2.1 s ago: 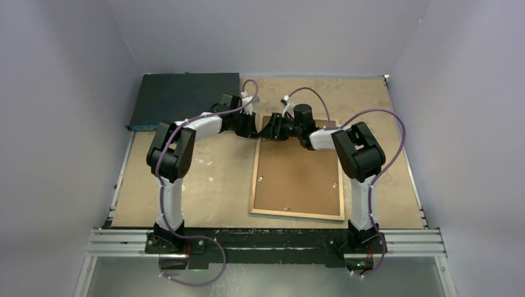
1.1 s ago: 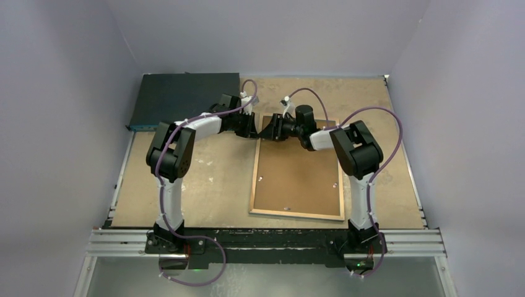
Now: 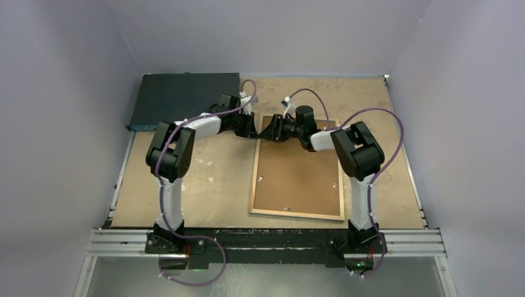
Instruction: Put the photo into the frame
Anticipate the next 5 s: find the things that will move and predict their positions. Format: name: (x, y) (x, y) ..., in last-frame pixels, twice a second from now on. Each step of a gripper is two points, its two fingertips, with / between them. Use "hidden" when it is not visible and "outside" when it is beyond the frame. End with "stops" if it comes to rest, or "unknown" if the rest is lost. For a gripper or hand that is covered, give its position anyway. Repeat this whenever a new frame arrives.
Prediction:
robot's left gripper: (257, 138)/(258, 138) (258, 138)/(258, 138) (257, 138)/(258, 138) (257, 138)/(258, 138) (257, 138)/(258, 138) (257, 138)/(258, 138) (257, 138)/(257, 138) (248, 144)/(251, 144) (247, 169)/(251, 170) (252, 170)/(254, 170) (254, 170)/(255, 170)
robot's right gripper: (258, 136)/(265, 136) (257, 137)/(262, 136) (257, 138)/(261, 137) (256, 139)/(260, 138) (258, 138)/(264, 137) (257, 139)/(262, 138) (257, 140)/(262, 138) (261, 157)/(270, 154) (259, 186)/(267, 184) (255, 183)/(262, 181) (253, 180)/(261, 178)

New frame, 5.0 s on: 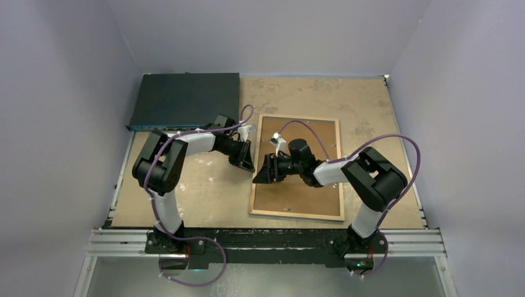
robot's left gripper: (254, 170)/(255, 170) (254, 170)/(255, 170) (254, 170)/(254, 170) (253, 170)/(253, 170) (254, 170)/(254, 170) (254, 170)/(254, 170) (254, 170)/(254, 170) (254, 169)/(254, 170) (252, 169)/(253, 169) (244, 151)/(250, 154) (251, 191)/(253, 208)
robot's right gripper: (253, 180)/(260, 178) (252, 179)/(258, 177) (252, 180)/(257, 178) (251, 181)/(256, 177) (250, 177)/(256, 173) (252, 179)/(258, 174) (252, 181)/(257, 177) (252, 182)/(255, 178) (251, 181)/(254, 177) (272, 105)/(283, 102) (283, 104)/(297, 105)

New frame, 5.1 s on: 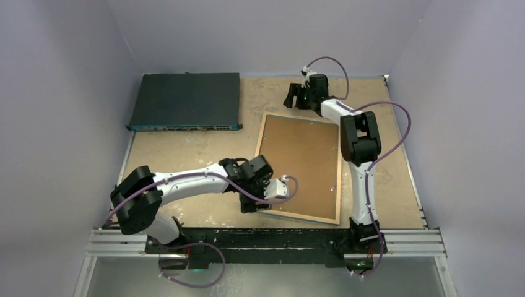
blue wooden picture frame with photo: (297, 167) (303, 162) (307, 157) (307, 156) (306, 157) (305, 159) (304, 164) (304, 168) stops
robot's left gripper: (253, 193)/(253, 211) (247, 180)/(248, 198) (239, 158)/(243, 171) (236, 143)/(243, 157) (235, 160)/(241, 169) (239, 156)/(244, 163) (238, 156)/(242, 161) (239, 152)/(246, 156) (245, 155)/(247, 156) stops
robot's right gripper: (284, 104)/(298, 104) (295, 112)/(308, 112) (316, 136)/(328, 139) (329, 103)/(344, 111) (343, 111)/(355, 120) (347, 138)/(357, 148) (341, 138)/(353, 148) (271, 151)/(280, 152) (256, 160)/(262, 159) (251, 168)/(256, 167) (250, 167)/(255, 166)

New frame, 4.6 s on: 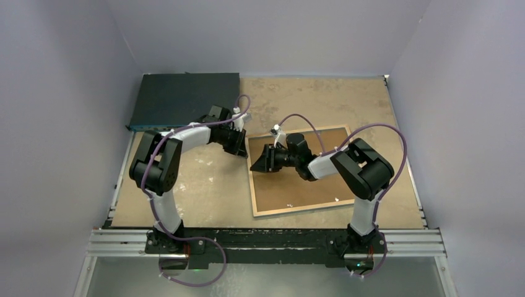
blue wooden picture frame with photo: (304, 168) (304, 168) (304, 168) (304, 168) (304, 168) (303, 168) (302, 168) (302, 167) (302, 166) (301, 168) (293, 173)
robot's left gripper: (246, 156)/(247, 156) (247, 156)/(247, 156) (247, 156)/(247, 156) (247, 156)/(247, 156) (247, 156)/(247, 156) (247, 156)/(247, 156) (238, 152)/(243, 154) (214, 136)/(227, 142) (202, 135)/(216, 142) (191, 134)/(206, 139) (189, 132)/(203, 137)
robot's right gripper: (250, 168)/(256, 167) (250, 167)/(255, 167) (251, 166)/(256, 165) (250, 165)/(254, 164) (248, 164)/(253, 163) (248, 164)/(252, 163) (247, 165)/(254, 161) (252, 210)/(257, 196) (261, 217)/(264, 202) (255, 204)/(255, 203) (230, 205)/(231, 201)

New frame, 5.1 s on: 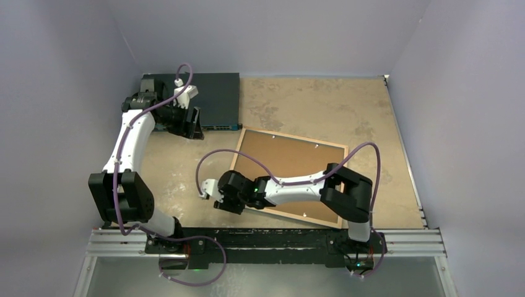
blue wooden picture frame with photo: (290, 174) (290, 174) (292, 168) (295, 161) (292, 157) (288, 155) (286, 153) (286, 152) (285, 152) (284, 153) (286, 145)
robot's left gripper: (189, 132)/(203, 137) (189, 132)/(204, 137) (195, 143)/(205, 158) (203, 155)/(204, 178) (217, 161)/(214, 179) (230, 162)/(226, 173) (232, 157)/(231, 160) (235, 156)/(233, 159) (231, 148)/(230, 153) (230, 146)/(230, 151) (227, 119)/(229, 139)
robot's right gripper: (228, 209)/(230, 201) (238, 207)/(238, 204) (243, 195)/(243, 194) (246, 175)/(246, 175) (237, 168)/(237, 168) (235, 167)/(235, 167) (233, 166)/(235, 160) (254, 166)/(265, 140) (262, 172)/(271, 146) (268, 163)/(272, 152) (267, 151)/(269, 146)

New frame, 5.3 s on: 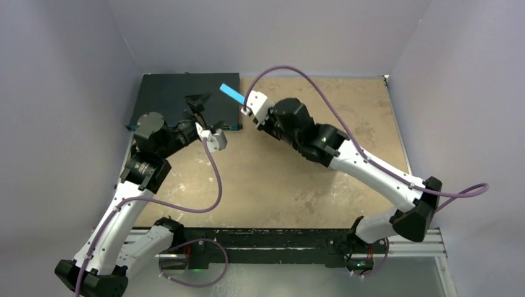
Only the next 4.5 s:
blue wooden picture frame with photo: (288, 135) (300, 122) (305, 126) (292, 144) (292, 148) (293, 149) (293, 151) stops
robot's left gripper: (213, 92)/(225, 118) (188, 70)/(211, 91) (197, 80)/(219, 94) (195, 104)/(216, 114) (195, 113)/(215, 123) (195, 121)/(215, 131) (192, 123)/(214, 133) (184, 139)/(206, 145) (181, 139)/(203, 143) (178, 138)/(201, 140)
robot's right gripper: (266, 120)/(269, 115) (278, 92)/(282, 89) (328, 71)/(332, 71) (324, 116)/(327, 117) (323, 125)/(326, 126) (325, 128)/(329, 130) (326, 127)/(344, 134) (350, 115)/(370, 126) (350, 125)/(370, 135) (341, 133)/(363, 136)

